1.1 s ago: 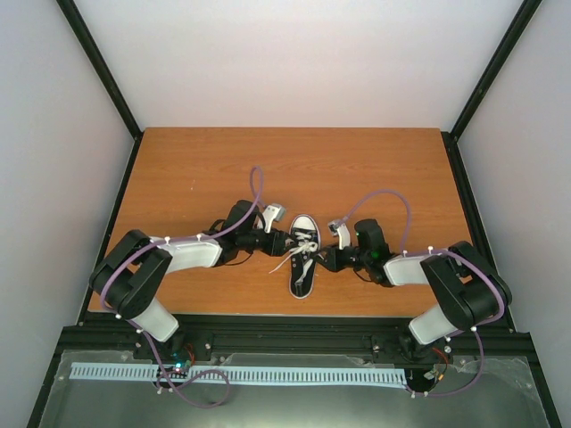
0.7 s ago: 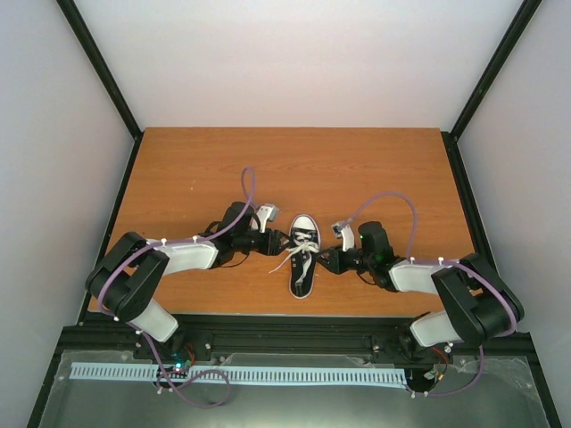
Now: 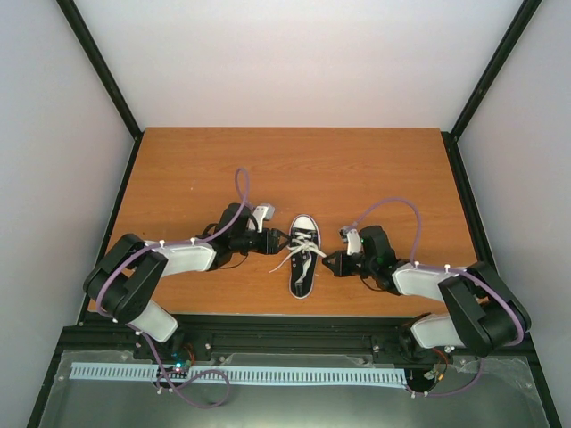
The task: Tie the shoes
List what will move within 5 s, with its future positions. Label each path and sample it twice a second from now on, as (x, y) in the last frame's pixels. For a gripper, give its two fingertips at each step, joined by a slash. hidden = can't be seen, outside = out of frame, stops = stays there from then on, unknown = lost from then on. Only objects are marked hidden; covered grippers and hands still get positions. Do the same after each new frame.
robot's left gripper: (279, 238)/(291, 239) (284, 241)/(294, 241) (289, 242)/(296, 242) (291, 241)/(297, 241) (293, 240)/(296, 240) (294, 240)/(294, 240) (286, 239)/(286, 239) (280, 242)/(280, 242) (277, 242)/(278, 242) (275, 210)/(296, 212) (163, 199)/(186, 183)
robot's right gripper: (323, 260)/(323, 260) (328, 269)/(330, 269) (324, 254)/(337, 255) (314, 243)/(321, 242) (309, 246)/(315, 244) (312, 244)/(312, 244) (320, 247)/(320, 247) (325, 250)/(325, 250) (326, 251)/(327, 251) (313, 222)/(338, 218) (391, 190)/(418, 202)

